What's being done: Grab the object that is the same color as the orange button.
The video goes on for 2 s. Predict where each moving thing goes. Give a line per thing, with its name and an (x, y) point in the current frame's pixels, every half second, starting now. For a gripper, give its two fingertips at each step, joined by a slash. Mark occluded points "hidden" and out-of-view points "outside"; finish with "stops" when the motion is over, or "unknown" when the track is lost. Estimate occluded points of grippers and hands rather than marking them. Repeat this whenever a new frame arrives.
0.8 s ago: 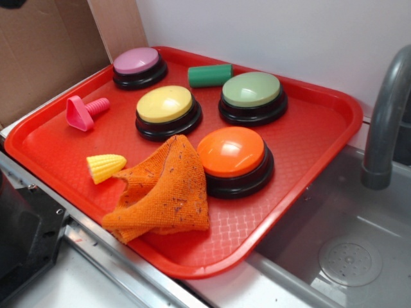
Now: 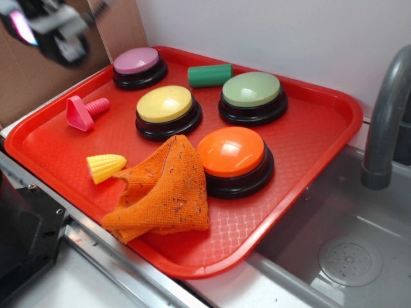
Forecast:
orange cloth: (163, 193) (163, 199) (160, 204) (152, 205) (148, 207)
robot's right gripper: (43, 44)/(75, 58) (126, 144)/(167, 164) (150, 199)/(191, 219) (146, 205)/(182, 219) (143, 198)/(163, 208)

